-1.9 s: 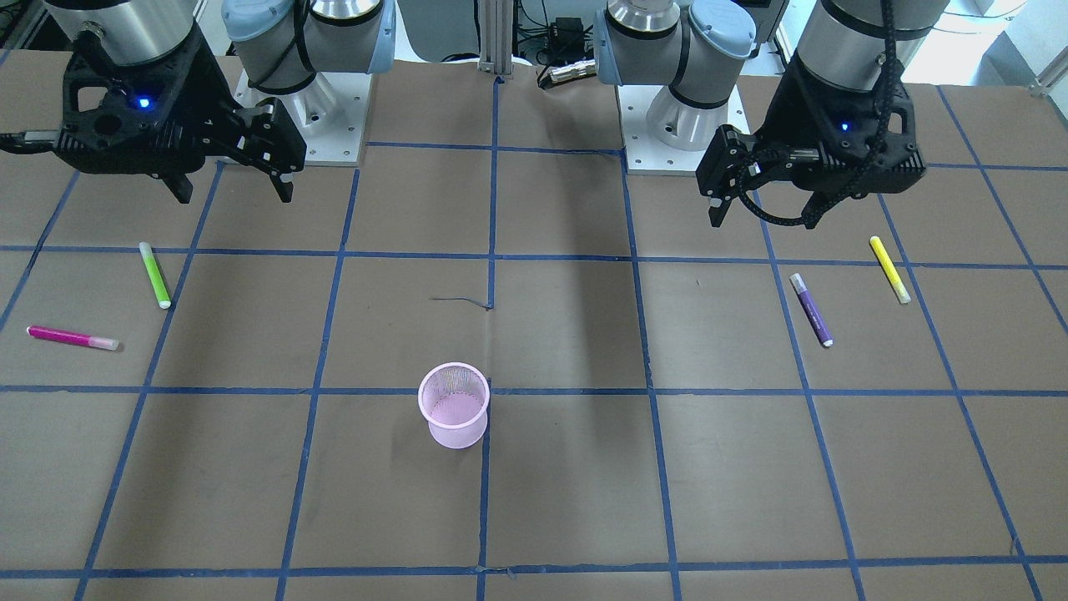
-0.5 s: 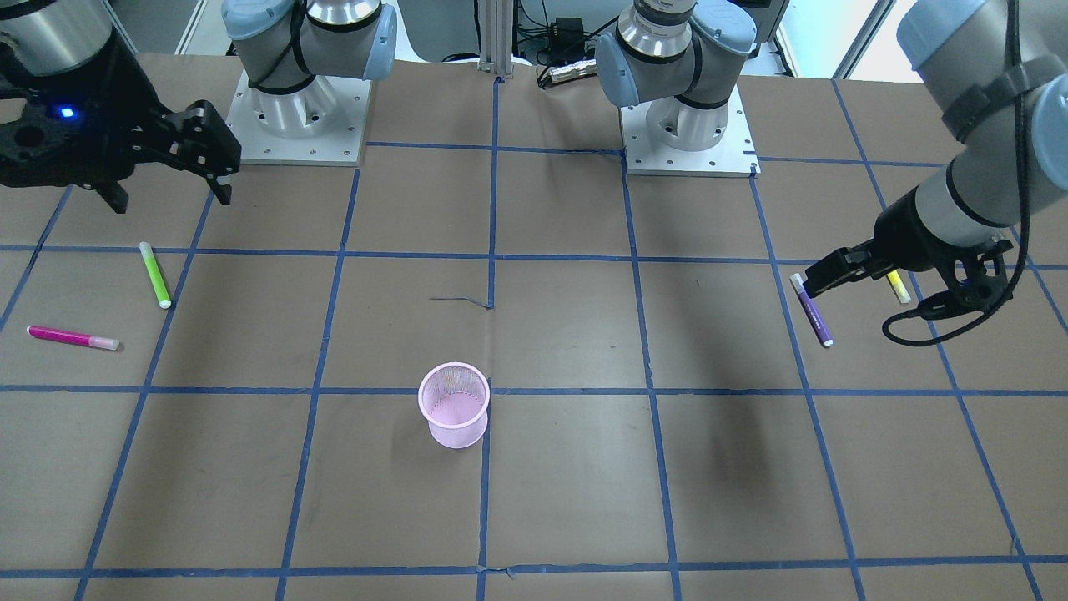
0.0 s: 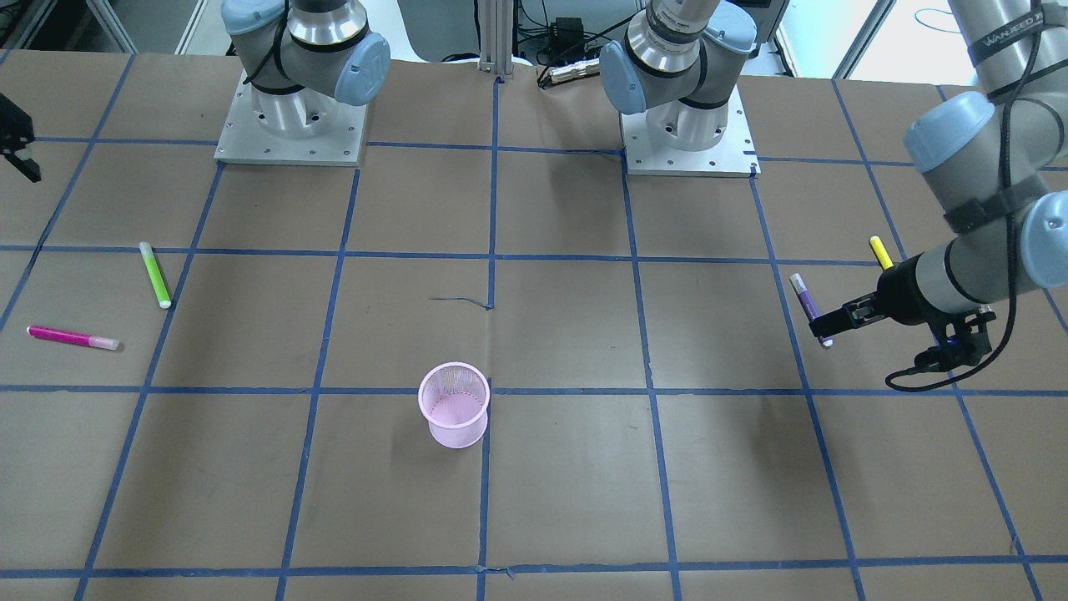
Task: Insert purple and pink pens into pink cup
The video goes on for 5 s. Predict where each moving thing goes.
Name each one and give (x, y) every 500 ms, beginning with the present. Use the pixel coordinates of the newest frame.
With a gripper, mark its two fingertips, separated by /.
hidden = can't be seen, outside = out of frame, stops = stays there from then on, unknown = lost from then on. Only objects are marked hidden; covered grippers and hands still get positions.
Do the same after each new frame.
robot's left gripper: (860, 310)/(812, 329) (854, 319)/(808, 338) (851, 314)/(806, 334) (847, 318)/(803, 332) (838, 324)/(802, 335) (830, 327)/(807, 334) (825, 329)/(810, 333) (823, 329)/(815, 332) (824, 335)/(816, 338) (830, 337)/(822, 340) (839, 338)/(831, 341)
robot's right gripper: (32, 178)/outside outside outside (6, 274)/outside (28, 295)/outside (41, 306)/(15, 355) (48, 310)/(26, 355) (51, 318)/(36, 349) (52, 324)/(43, 344) (53, 327)/(47, 341) (42, 323)/(37, 333)

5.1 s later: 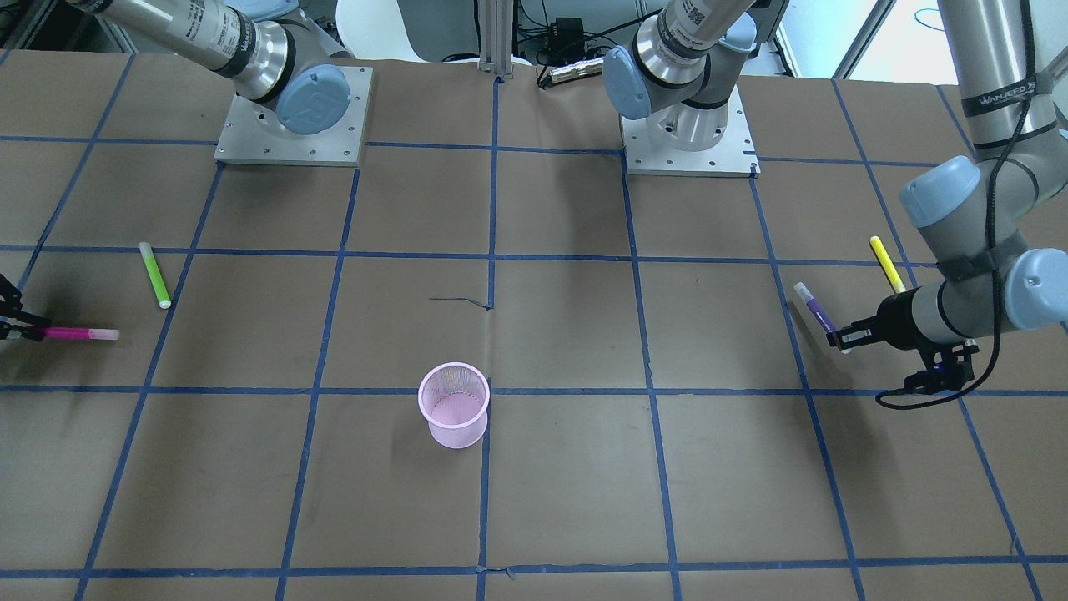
pink pen: (73, 334) (120, 309) (172, 288) (279, 322) (385, 355) (433, 373) (446, 382) (459, 391) stops
purple pen: (821, 317) (825, 319) (830, 321) (834, 327) (838, 333) (830, 340) (814, 348) (799, 356) (715, 370) (608, 386) (564, 392)
robot's left gripper: (840, 338)/(831, 341) (842, 339)/(833, 341) (849, 341)/(840, 343) (873, 346)/(864, 349) (866, 355)/(857, 357) (846, 360)/(836, 361) (842, 360)/(832, 361) (838, 365)/(828, 366) (745, 392)/(734, 393) (608, 401)/(594, 401) (520, 399)/(505, 398)
robot's right gripper: (38, 320)/(33, 330) (18, 286)/(11, 298) (142, 272)/(135, 286) (290, 298)/(283, 312) (383, 322)/(378, 335) (399, 343)/(393, 355) (407, 343)/(395, 368) (409, 342)/(392, 376) (261, 307)/(216, 343) (204, 245)/(145, 257) (292, 243)/(231, 244)

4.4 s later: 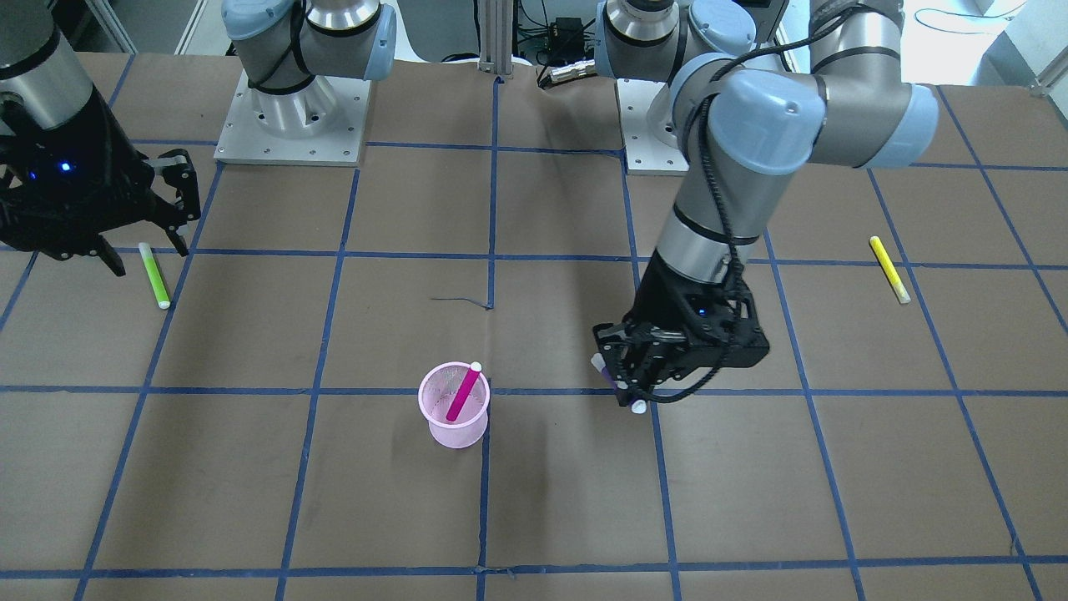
purple pen: (619, 384) (575, 391) (531, 397) (488, 404) (478, 403) (472, 403) (470, 405) (462, 407) stops
robot's left gripper: (639, 401)/(625, 401) (533, 397)/(518, 397) (506, 411)/(491, 410) (492, 429)/(477, 428) (475, 428)/(461, 426) (475, 428)/(462, 426) (476, 427)/(463, 425) (487, 427)/(456, 423) (518, 426)/(446, 419) (652, 400)/(576, 398) (767, 289)/(690, 290)
robot's right gripper: (187, 253)/(129, 272) (287, 242)/(229, 244) (291, 245)/(210, 244) stops

